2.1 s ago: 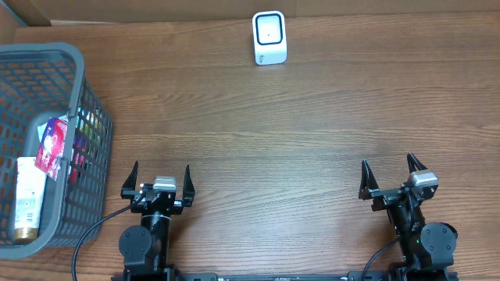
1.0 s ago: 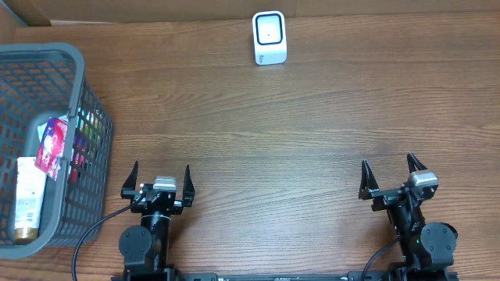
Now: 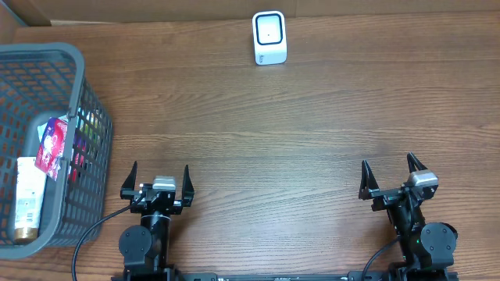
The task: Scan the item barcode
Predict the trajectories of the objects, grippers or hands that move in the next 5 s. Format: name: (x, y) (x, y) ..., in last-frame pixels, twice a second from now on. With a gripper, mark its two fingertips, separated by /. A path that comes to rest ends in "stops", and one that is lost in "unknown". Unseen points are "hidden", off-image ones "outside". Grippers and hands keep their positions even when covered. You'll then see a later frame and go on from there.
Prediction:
robot's left gripper: (138, 164)/(181, 167) (140, 161)/(184, 166) (141, 162)/(184, 165) (132, 162)/(177, 161) (129, 160)/(175, 159) (105, 129)/(158, 128) (100, 100)/(154, 98) (60, 102)/(113, 83) outside/(23, 125) (26, 154)/(53, 119) (58, 157)/(76, 134)
robot's right gripper: (365, 161)/(407, 154) (365, 161)/(407, 154) (365, 161)/(407, 154) (365, 161)/(407, 154) (371, 159)/(416, 150) (394, 141)/(449, 129) (384, 112)/(435, 104) (369, 114)/(414, 105) (362, 121)/(406, 115) stops

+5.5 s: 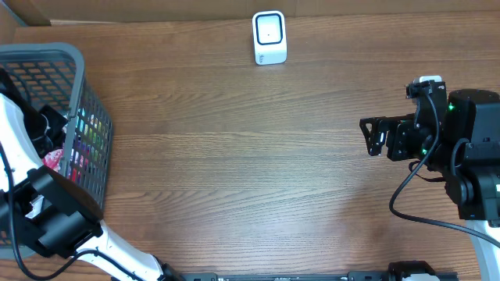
pink and purple packet: (62, 151) (119, 145) (176, 138) (216, 141) (223, 149) (220, 144) stops
green and yellow pouch: (90, 138) (90, 138) (90, 138) (90, 138) (90, 138) hidden (90, 138) (90, 138) (90, 138) (89, 142) (93, 129)
robot's left gripper: (65, 143)/(65, 143) outside (150, 94)/(150, 94) (231, 129)/(231, 129) (218, 125)/(242, 127) (96, 74)/(133, 58) (12, 146)/(38, 115) (53, 150)/(76, 126) (79, 156)/(98, 136) (92, 147)/(93, 146) (65, 141)/(65, 141)

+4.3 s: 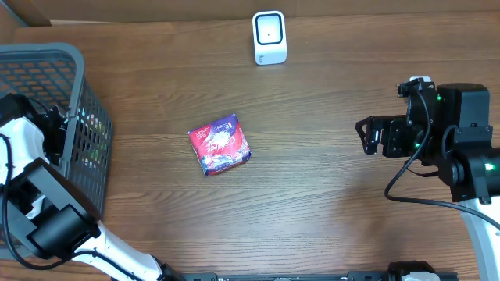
green and yellow pouch: (90, 138) (88, 148) (101, 99) (133, 65) (239, 90) (274, 128) (280, 144) stops
robot's left gripper: (89, 150)/(98, 141) (87, 153)/(87, 153) (39, 102)/(39, 102) (135, 62)/(135, 62) (246, 87)/(246, 87) (271, 129)/(272, 129) (267, 136)/(286, 133) (116, 71)/(145, 58) (13, 131)/(32, 106) (47, 132)/(61, 113) (60, 140)/(78, 116)

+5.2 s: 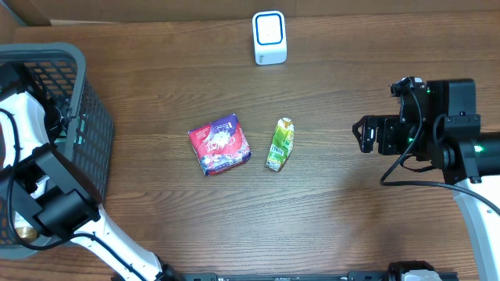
pink and purple packet: (220, 144) (220, 144) (220, 144) (220, 144) (220, 144) (220, 144) (222, 144) (238, 139) (248, 136) stops
teal wipes packet: (60, 130) hidden hidden hidden (84, 82) (179, 129) (183, 152) (199, 150) (210, 148) stops
robot's left gripper: (58, 143)/(77, 116) (65, 148)/(81, 122) (75, 140)/(76, 139) (42, 120)/(42, 119) (105, 94)/(106, 93) (181, 134)/(183, 133) (177, 168)/(178, 168) (216, 159)/(218, 159) (191, 119)/(229, 122) (50, 129)/(97, 98) (28, 177)/(56, 139)

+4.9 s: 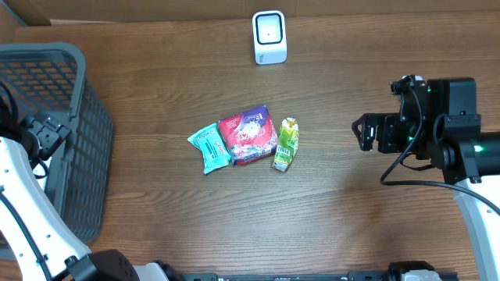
white tube with gold cap: (30, 198) (30, 198) (30, 198) (30, 198) (30, 198) (32, 179) (43, 125) (29, 62) (81, 70) (181, 123) (192, 158)
grey plastic basket: (45, 150) (45, 150) (45, 150) (45, 150) (45, 150) (45, 150) (45, 150) (50, 138) stops
robot's left gripper: (27, 177)/(58, 138) (19, 179)/(45, 142) (24, 186)/(59, 162) (11, 211)/(49, 191) (9, 209)/(41, 191) (36, 195)/(38, 194) (50, 143)/(51, 142) (26, 42)/(26, 41) (88, 65)/(89, 64) (181, 121)/(182, 121) (188, 157)/(201, 155)

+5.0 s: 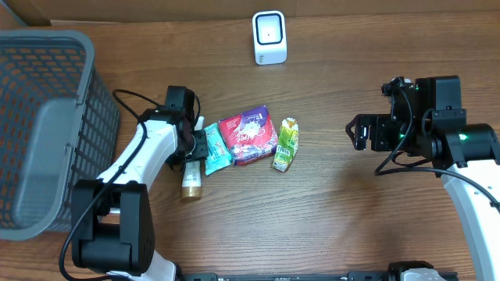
green and yellow pouch: (286, 144) (292, 144) (292, 144) (292, 144) (292, 144) (292, 144) (293, 145) (296, 148) (302, 156) (302, 156) (328, 145)
robot's left gripper: (188, 157)/(201, 155) (176, 149)/(207, 144) (151, 81)/(191, 74) (144, 81)/(191, 74) stops
robot's right gripper: (348, 129)/(385, 127) (347, 127)/(384, 125) (335, 124)/(367, 121) (310, 118)/(343, 124) (295, 98)/(333, 106) (295, 119)/(320, 125) (287, 120)/(316, 127) (287, 138)/(311, 148) (293, 152)/(314, 160) (299, 154)/(307, 156) (325, 141)/(334, 141)

